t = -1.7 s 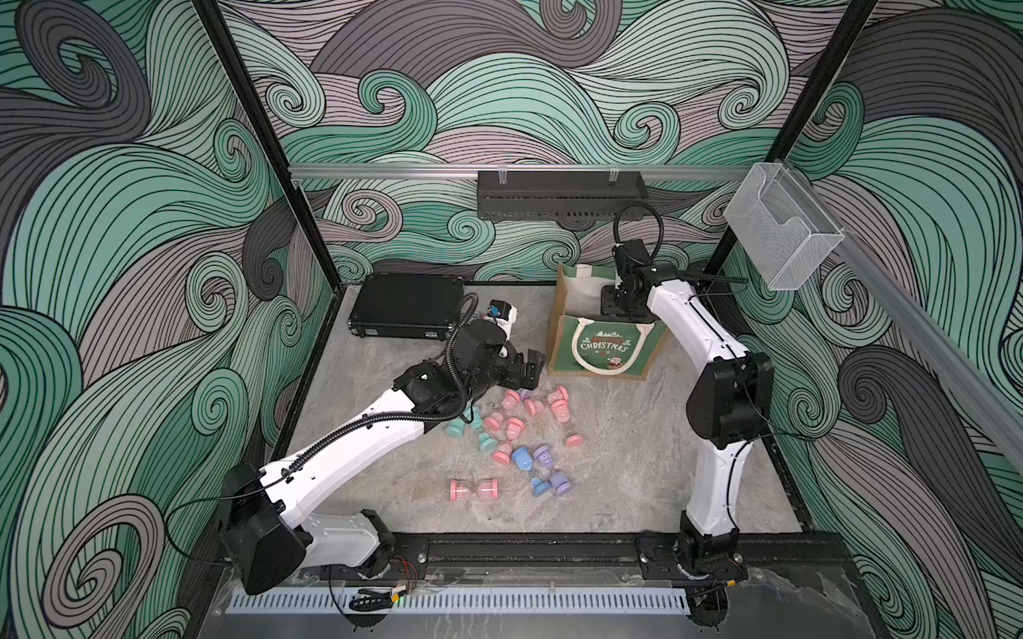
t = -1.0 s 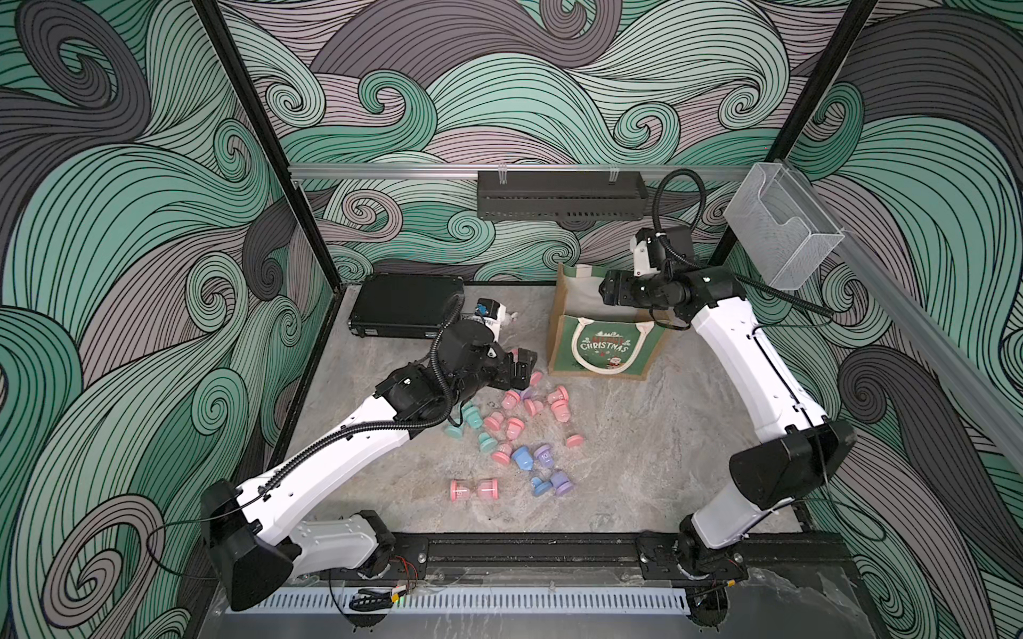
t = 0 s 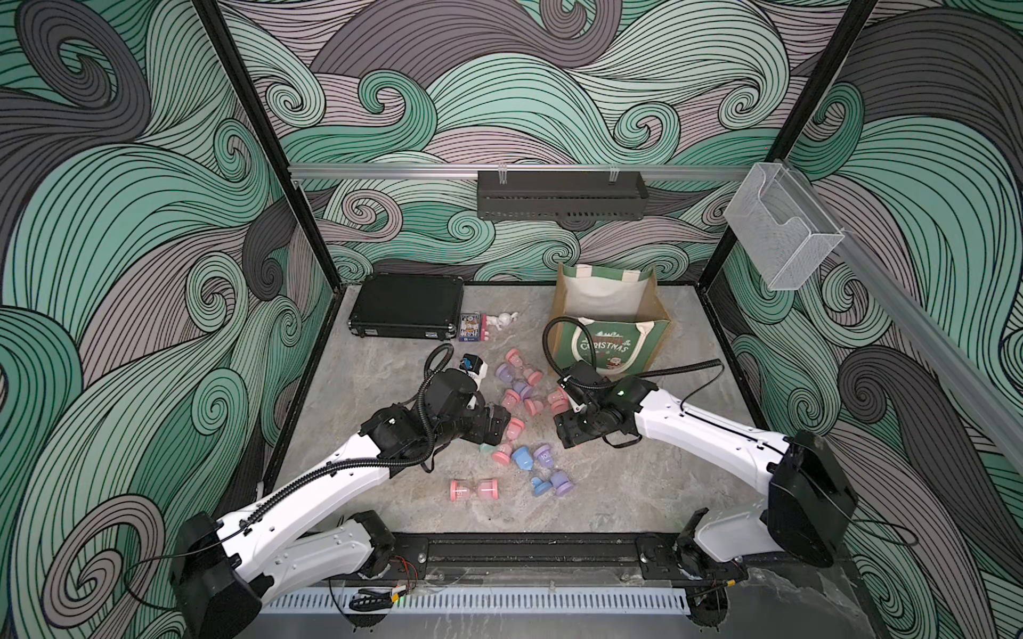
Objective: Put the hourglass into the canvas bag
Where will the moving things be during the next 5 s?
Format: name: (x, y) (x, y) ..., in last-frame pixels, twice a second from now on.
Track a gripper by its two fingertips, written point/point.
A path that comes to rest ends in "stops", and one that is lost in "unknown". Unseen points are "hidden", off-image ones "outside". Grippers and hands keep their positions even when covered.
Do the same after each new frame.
pink hourglass: hidden hidden hidden hidden hidden (567, 399) (576, 352) (596, 301) (595, 280) (587, 290) (588, 311)
robot's left gripper: (467, 405)/(508, 417) (471, 407)/(511, 418) (470, 408)/(510, 418) (469, 407)/(509, 417) (469, 406)/(509, 417) (467, 398)/(508, 409) (468, 373)/(511, 383) (479, 353)/(523, 364) (488, 345)/(531, 354) stops
robot's right gripper: (560, 435)/(590, 424) (559, 444)/(584, 434) (561, 447)/(581, 439) (562, 444)/(579, 438) (568, 445)/(584, 439) (569, 430)/(585, 424) (570, 384)/(586, 378) (590, 322)/(608, 321) (587, 302)/(603, 302) (576, 316)/(591, 317) (580, 336)/(595, 338)

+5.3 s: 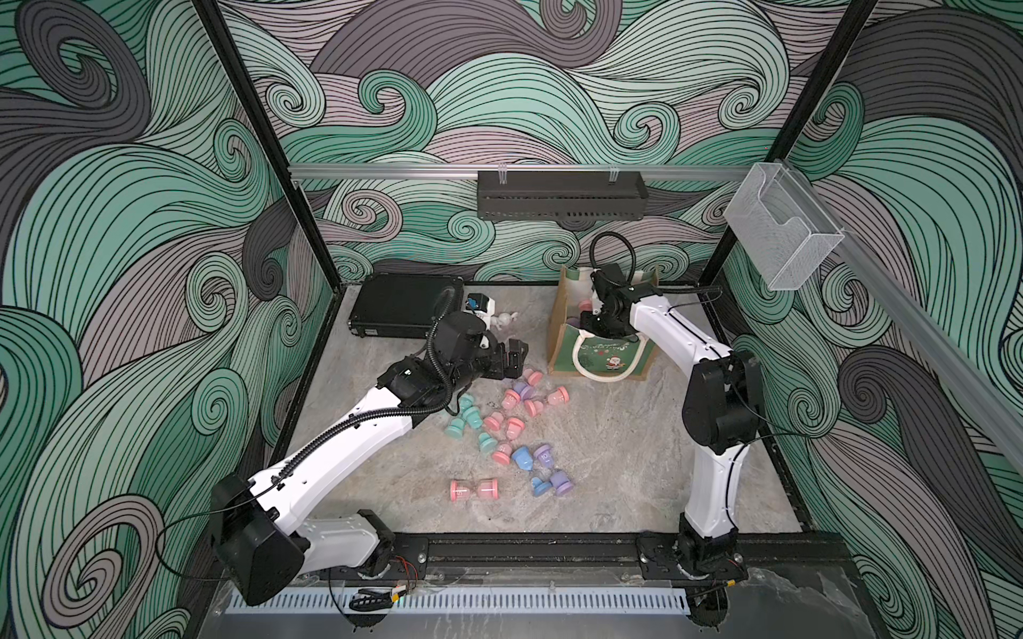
robot's left gripper: (484, 344)/(526, 348) (482, 343)/(524, 346) (478, 339)/(520, 342) (462, 359)/(505, 362) (447, 386)/(489, 389) (439, 394)/(481, 395) stops
robot's right gripper: (581, 337)/(596, 338) (580, 329)/(602, 331) (584, 307)/(614, 310) (568, 338)/(603, 338) (538, 394)/(572, 393) (526, 401)/(557, 405) (525, 401)/(553, 406) (525, 401)/(552, 406) (550, 418)/(576, 422) stops

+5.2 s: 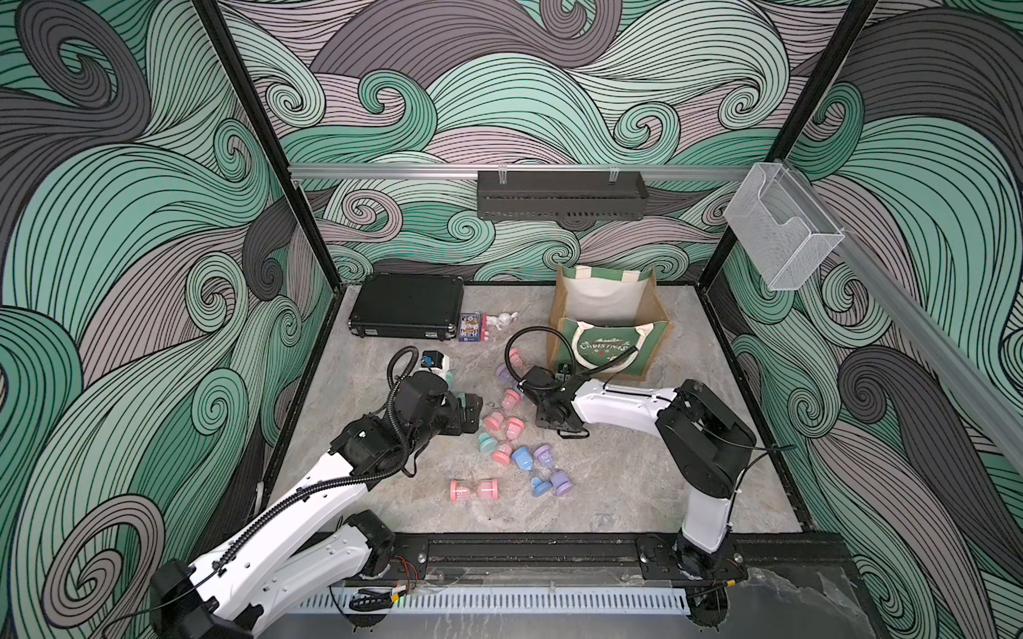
robot's left gripper: (438, 400)/(481, 401) (439, 398)/(482, 399) (436, 384)/(479, 384) (449, 362)/(493, 365) (471, 348)/(513, 352) (476, 343)/(517, 346) (476, 340)/(517, 343) (473, 340)/(514, 342) (465, 341)/(507, 339) (456, 358)/(496, 346) (465, 368)/(501, 347)
robot's right gripper: (549, 417)/(568, 420) (548, 420)/(565, 420) (535, 407)/(552, 404) (549, 340)/(567, 337) (578, 311)/(595, 313) (586, 309)/(602, 313) (588, 320)/(603, 324) (587, 315)/(607, 320) (586, 295)/(613, 302) (566, 355)/(600, 350) (550, 453)/(578, 439)

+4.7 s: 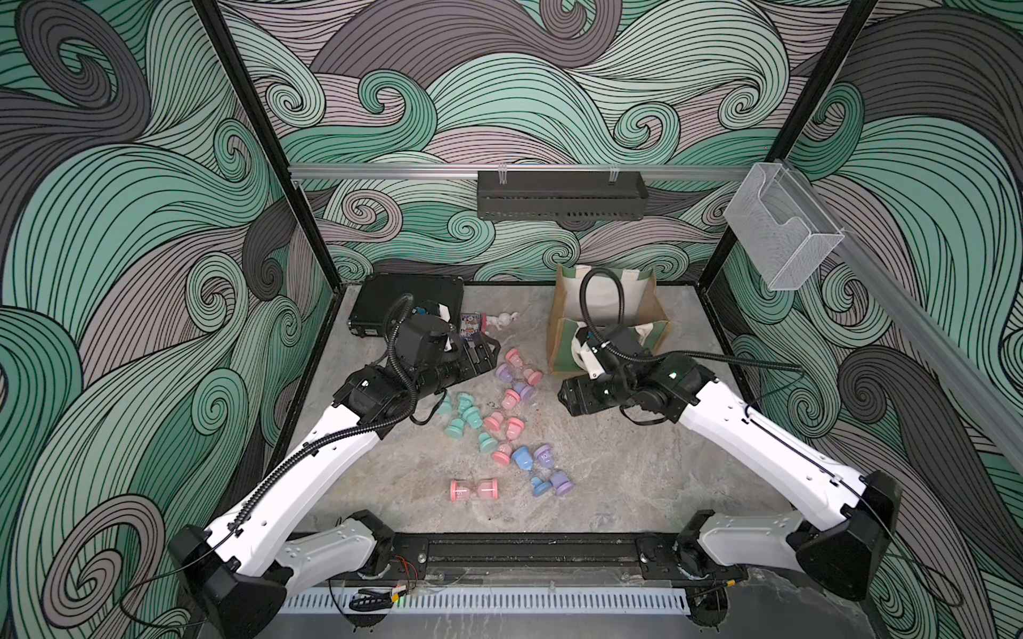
purple hourglass: (551, 468) (551, 468) (552, 468) (553, 468) (557, 437) (564, 399) (580, 332) hidden hidden hidden hidden
robot's left gripper: (460, 362)/(498, 346) (466, 368)/(502, 347) (467, 366)/(502, 345) (466, 365)/(501, 344) (459, 361)/(497, 343) (446, 365)/(487, 355) (459, 361)/(500, 360) (476, 356)/(515, 359) (479, 356)/(518, 359) (479, 354)/(517, 355) (475, 351)/(514, 352)
robot's right gripper: (560, 397)/(593, 388) (543, 459)/(569, 446) (539, 463)/(560, 453) (542, 462)/(560, 453) (543, 455)/(558, 448) (545, 374)/(562, 370) (566, 293)/(583, 292) (580, 292)/(595, 292) (589, 309)/(603, 310) (586, 312)/(604, 313) (594, 276)/(620, 279)

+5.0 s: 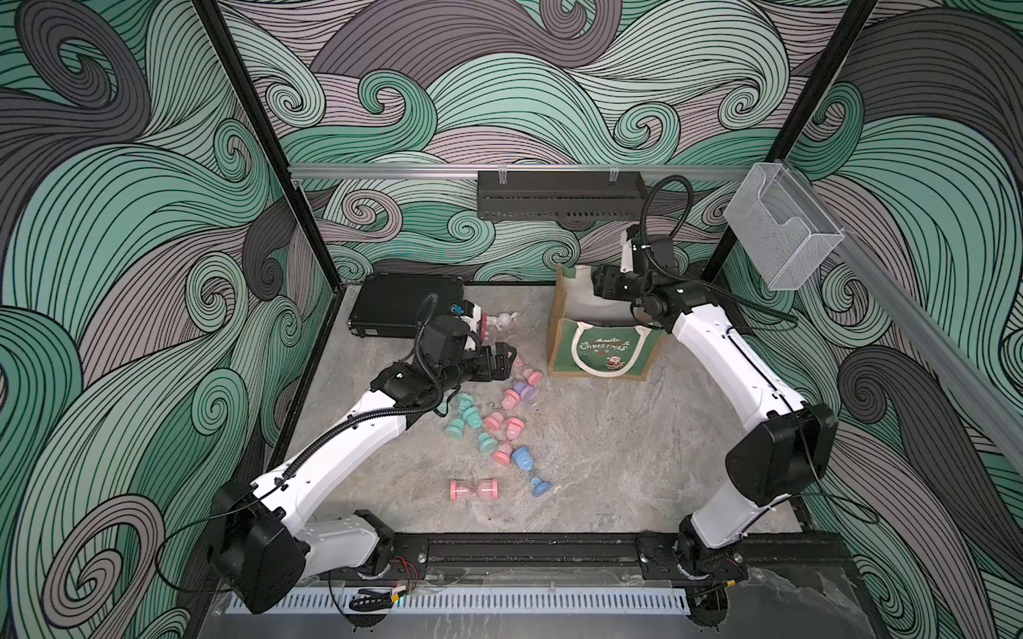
blue hourglass: (531, 471) (531, 471) (531, 471) (531, 471) (531, 471) (531, 471) (533, 468) (542, 437) (559, 371) hidden hidden
robot's left gripper: (475, 351)/(514, 352) (463, 358)/(503, 359) (446, 389)/(487, 389) (437, 406)/(478, 406) (434, 409)/(476, 408) (433, 410)/(475, 409) (433, 413)/(475, 411) (435, 402)/(476, 400) (445, 380)/(487, 380) (457, 362)/(498, 363) (470, 355)/(510, 357)
robot's right gripper: (594, 276)/(620, 279) (561, 313)/(593, 310) (534, 406)/(564, 391) (521, 464)/(547, 442) (513, 468)/(535, 450) (514, 469)/(530, 455) (516, 464)/(529, 453) (522, 436)/(536, 427) (538, 362)/(554, 356) (590, 291)/(607, 289) (607, 287)/(622, 287)

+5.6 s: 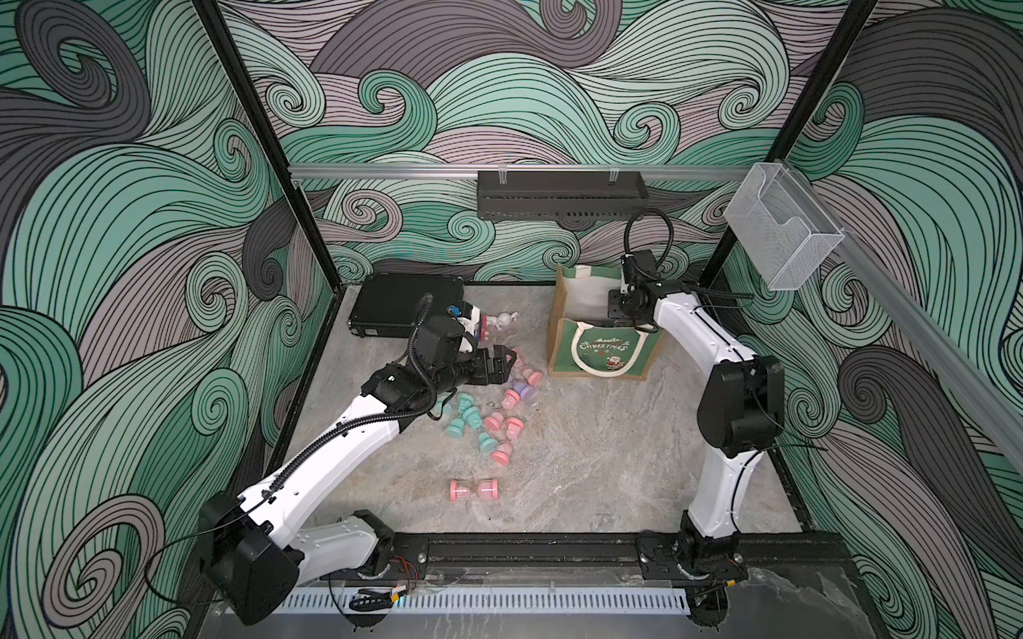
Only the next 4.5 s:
robot's left gripper: (475, 354)/(514, 356) (475, 354)/(514, 356) (474, 349)/(514, 348) (457, 352)/(495, 339) (448, 361)/(485, 342) (455, 364)/(490, 344) (455, 365)/(490, 345) (453, 368)/(489, 349) (446, 369)/(483, 352) (444, 369)/(483, 355)
robot's right gripper: (614, 307)/(628, 307) (609, 304)/(633, 305) (613, 282)/(646, 286) (559, 330)/(595, 328) (522, 420)/(558, 413) (502, 447)/(538, 440) (494, 446)/(530, 440) (521, 458)/(553, 449) (528, 463)/(551, 454) (528, 462)/(544, 455)

